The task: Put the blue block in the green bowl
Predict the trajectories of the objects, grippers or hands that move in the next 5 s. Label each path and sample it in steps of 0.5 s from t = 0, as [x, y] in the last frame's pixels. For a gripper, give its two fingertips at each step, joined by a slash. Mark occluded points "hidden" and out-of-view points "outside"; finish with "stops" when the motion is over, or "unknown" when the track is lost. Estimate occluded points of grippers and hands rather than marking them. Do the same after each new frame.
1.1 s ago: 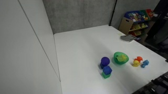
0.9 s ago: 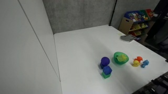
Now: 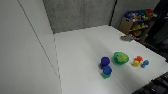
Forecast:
blue block: [107, 70] [107, 70] [107, 70] [107, 70] [107, 70] [107, 70] [107, 70] [107, 70] [107, 70] [107, 70] [106, 64]
gripper: [162, 19]/[153, 22] [150, 23]/[142, 26] [134, 31]/[127, 34] [124, 42]/[117, 46] [116, 50]/[110, 54] [115, 57]/[109, 61] [113, 63]/[106, 67] [113, 65]/[105, 69] [112, 67]/[105, 71] [111, 69]/[106, 72] [109, 65]/[104, 67]

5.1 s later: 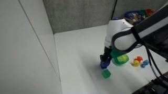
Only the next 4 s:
blue block: [106, 62] [110, 55] [114, 48] [120, 48] [122, 50] [123, 52] [121, 53] stops
gripper: [109, 62]/[104, 64] [111, 51]/[106, 52] [117, 48]/[112, 49] [123, 48]/[118, 49] [126, 50]/[121, 51] [126, 52]/[122, 53] [126, 50]/[119, 53] [123, 45]/[116, 47] [126, 38]/[118, 41]

